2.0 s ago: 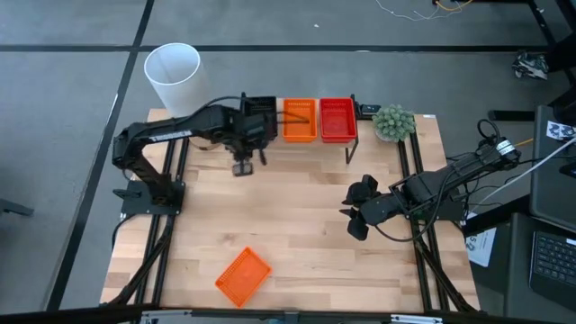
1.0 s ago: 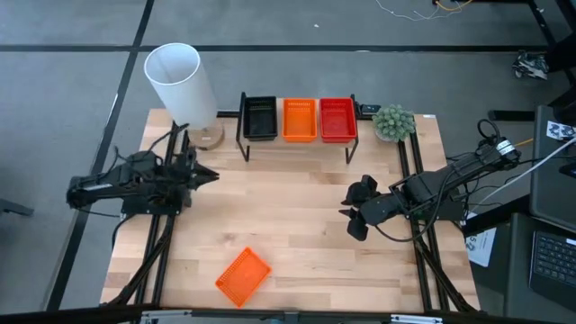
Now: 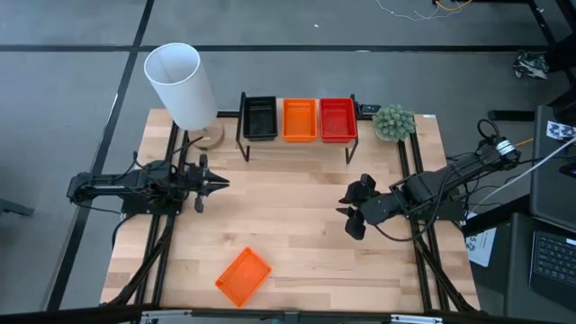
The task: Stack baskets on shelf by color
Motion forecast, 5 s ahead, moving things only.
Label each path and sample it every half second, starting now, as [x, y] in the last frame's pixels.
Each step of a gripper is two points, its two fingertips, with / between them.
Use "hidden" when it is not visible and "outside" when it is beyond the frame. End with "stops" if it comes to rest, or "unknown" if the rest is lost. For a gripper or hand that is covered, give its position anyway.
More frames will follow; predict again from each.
orange plastic basket: [243, 276] [243, 276] [243, 276] [243, 276] [243, 276] [246, 271] [251, 262] [274, 242] [291, 229] stops
robot's right gripper: [337, 210]/[339, 203] [335, 205]/[338, 198] [334, 201]/[337, 194] [312, 217]/[314, 209] [277, 252]/[276, 243] [248, 270]/[246, 262] [263, 264]/[260, 257] [290, 237]/[288, 230] [302, 227]/[301, 220] [314, 218]/[313, 210] [314, 234]/[314, 226]

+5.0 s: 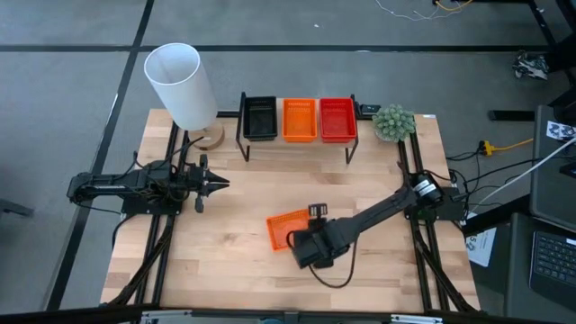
orange plastic basket: [291, 229] [291, 229] [283, 211] [281, 209] [281, 208] [281, 207] [282, 206] [282, 205] [282, 203] [282, 201] [285, 175]
robot's right gripper: [314, 234]/[314, 226] [318, 264]/[316, 256] [303, 217]/[304, 210] [299, 225]/[300, 217] [279, 239]/[280, 231] [280, 237]/[281, 229] [278, 237]/[278, 229] [279, 232]/[279, 224] [285, 227]/[285, 221] [285, 229]/[285, 228] [294, 203]/[294, 203]

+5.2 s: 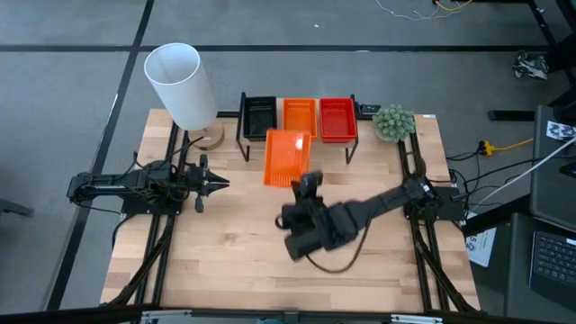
orange plastic basket: [287, 158] [292, 106] [298, 104] [305, 103] [306, 104] [300, 104] [299, 101] [300, 109] [300, 114] stops
robot's right gripper: [294, 183]/[294, 183] [298, 132]/[298, 132] [311, 119]/[311, 119] [330, 126]/[330, 126] [309, 132]/[309, 132] [305, 124]/[305, 124] [305, 127]/[305, 127] [307, 132]/[307, 132] [308, 132]/[309, 127] [303, 132]/[305, 122] [324, 172]/[325, 163]

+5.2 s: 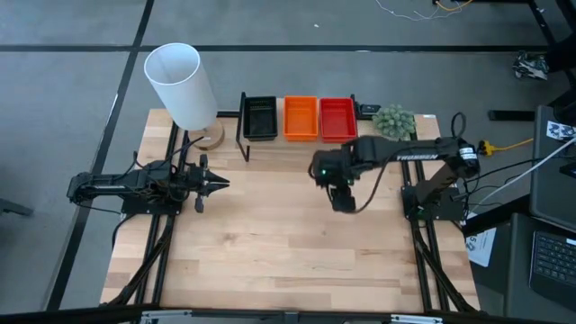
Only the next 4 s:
robot's right gripper: [332, 193]/[331, 183] [344, 177]/[345, 166] [356, 168]/[358, 158] [357, 184]/[358, 174] stops

